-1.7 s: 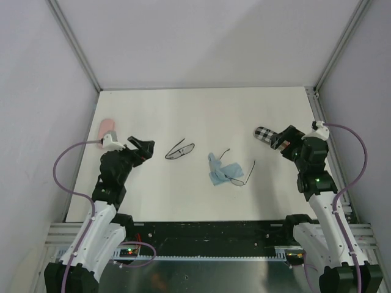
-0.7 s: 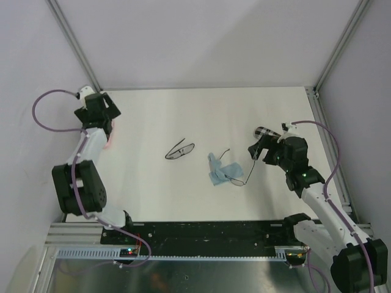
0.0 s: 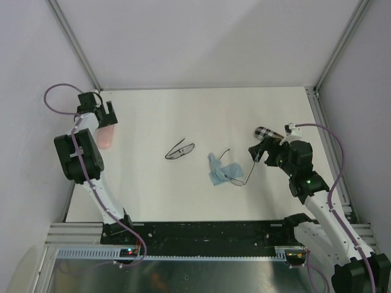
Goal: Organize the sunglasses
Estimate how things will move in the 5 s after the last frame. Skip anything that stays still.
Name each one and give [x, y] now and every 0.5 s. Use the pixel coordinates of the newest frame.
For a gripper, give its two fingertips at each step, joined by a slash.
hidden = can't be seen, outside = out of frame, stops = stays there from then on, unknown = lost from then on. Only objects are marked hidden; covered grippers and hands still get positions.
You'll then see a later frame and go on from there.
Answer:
pink glasses case: [106, 134] [119, 133] [132, 131] [172, 134] [186, 134] [197, 135] [203, 134] [208, 128] [212, 124] [213, 122] [207, 124]
robot's left gripper: [96, 127]/[114, 122] [103, 134]/[116, 130] [123, 131]/[133, 125] [171, 131]/[177, 129] [188, 136]/[191, 134] [202, 131]/[201, 130] [209, 131]/[207, 130] [212, 125]/[206, 121] [215, 119]/[209, 114] [216, 119]/[211, 113] [212, 117]/[204, 112]
robot's right gripper: [250, 149]/[267, 151] [248, 150]/[265, 152] [247, 152]/[263, 154] [224, 164]/[236, 162] [200, 166]/[207, 159] [198, 148]/[201, 141] [200, 144]/[200, 140] [209, 135]/[206, 134] [217, 129]/[211, 130] [222, 127]/[217, 128] [227, 126]/[230, 126]

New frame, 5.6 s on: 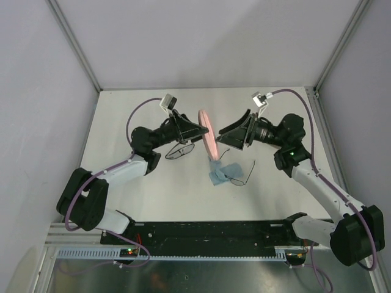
robot's left gripper: [213, 131]/[209, 129] [216, 135]/[212, 134] [216, 133]/[210, 132] [216, 132]/[212, 131] [216, 135]/[213, 135] [209, 133]/[212, 139] [212, 132]/[216, 135] [215, 135]/[217, 137] [216, 134]/[216, 135] [217, 135]/[217, 137] [218, 136]/[217, 139]
robot's right gripper: [217, 138]/[219, 131] [206, 144]/[207, 139] [206, 141]/[208, 137] [207, 139]/[210, 136] [209, 145]/[214, 139] [224, 136]/[229, 134] [209, 156]/[215, 148] [209, 150]/[214, 145] [218, 146]/[221, 141] [216, 145]/[219, 140] [206, 149]/[210, 145]

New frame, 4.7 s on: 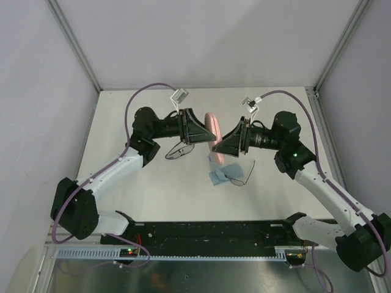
pink glasses case: [215, 139] [212, 142] [209, 145] [212, 147] [211, 149] [212, 148] [213, 147] [221, 148] [223, 159] [220, 160] [217, 160]
robot's left gripper: [218, 136]/[217, 138] [219, 136]/[218, 139] [220, 138]/[220, 140] [222, 138]/[222, 141] [222, 141]/[222, 142] [221, 140]/[223, 141] [219, 139]/[221, 139] [219, 143]/[221, 143] [221, 145]/[221, 145] [217, 142]/[217, 142] [212, 145]/[214, 144]
robot's right gripper: [212, 148]/[215, 143] [204, 151]/[208, 147] [203, 155]/[207, 151] [211, 152]/[215, 147] [213, 150]/[218, 146] [218, 148]/[222, 146] [219, 145]/[223, 145] [228, 143]/[231, 143] [226, 157]/[235, 156] [237, 151]/[252, 149] [209, 174]/[226, 164]

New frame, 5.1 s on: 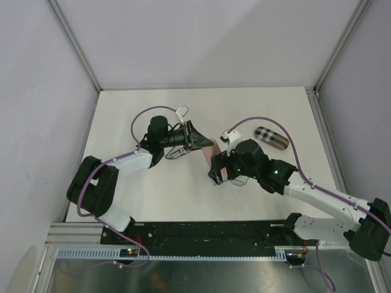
pink glasses case: [216, 160] [218, 160] [218, 160] [218, 161] [217, 161] [220, 157] [219, 148] [212, 134] [207, 138] [205, 142] [205, 144]
robot's left gripper: [212, 145]/[213, 144] [212, 146]/[214, 145] [212, 146]/[214, 145] [212, 147]/[214, 145] [212, 147]/[214, 146] [210, 148]/[213, 146] [192, 134]/[196, 133] [192, 128]/[193, 130] [201, 129]/[200, 131] [204, 132]/[203, 134] [205, 134]/[203, 135]
robot's right gripper: [209, 174]/[226, 163] [211, 166]/[225, 159] [210, 168]/[223, 160] [208, 167]/[226, 157] [210, 166]/[222, 159] [209, 165]/[222, 159] [221, 149]/[232, 148] [214, 134]/[214, 133] [208, 141]/[206, 139] [207, 143]/[206, 141] [207, 145]/[206, 142]

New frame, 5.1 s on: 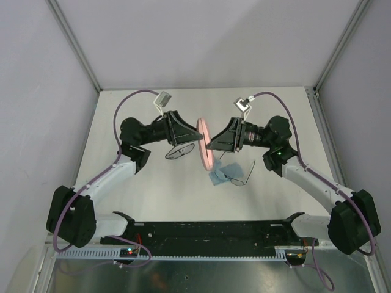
pink glasses case: [205, 144] [206, 145] [207, 150] [207, 156] [205, 157] [209, 157] [210, 157] [211, 158] [201, 168] [191, 174] [184, 175]
robot's left gripper: [205, 134]/[203, 136] [206, 135]/[205, 136] [205, 139]/[207, 139] [199, 149]/[206, 148] [195, 152]/[202, 151] [202, 148]/[206, 149] [203, 147]/[205, 148] [191, 144]/[194, 143] [165, 151]/[174, 146] [159, 153]/[170, 148] [157, 153]/[171, 148]
robot's right gripper: [207, 145]/[207, 143] [207, 146]/[209, 144] [208, 149]/[215, 148] [210, 157]/[220, 157] [221, 147]/[234, 148] [221, 155]/[228, 153] [217, 157]/[219, 153] [210, 156]/[210, 156] [196, 169]/[196, 169] [182, 168]/[188, 169] [198, 159]/[206, 159]

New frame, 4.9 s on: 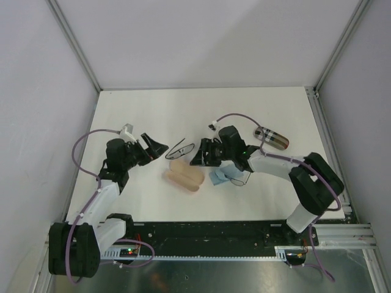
pink glasses case: [184, 175] [184, 173] [184, 175] [184, 175] [185, 175] [186, 175] [191, 171] [197, 160] [205, 149] [210, 140] [210, 140]
crumpled blue cloth: [222, 167] [222, 167] [222, 167] [222, 167] [222, 167] [222, 164] [223, 167] [224, 182] [236, 167] [236, 152] [204, 173]
thin wire-frame glasses: [236, 172] [236, 172] [236, 172] [236, 172] [236, 172] [236, 172] [236, 172] [235, 171] [240, 162] stops
robot's left gripper: [154, 153]/[167, 147] [168, 146]/[185, 145] [178, 149]/[194, 151] [174, 156]/[190, 158] [173, 159]/[188, 161] [176, 164]/[186, 166] [183, 166]/[183, 166] [189, 156]/[190, 156] [197, 143]/[198, 144] [199, 131]/[207, 132] [187, 123]/[203, 125]
robot's right gripper: [191, 163]/[199, 164] [211, 160]/[219, 159] [216, 166]/[221, 164] [212, 169]/[217, 167] [214, 166]/[215, 166] [216, 157]/[216, 157] [212, 165]/[212, 165] [222, 184]/[222, 184] [239, 163]/[239, 163] [237, 143]/[237, 143] [198, 168]/[209, 162]

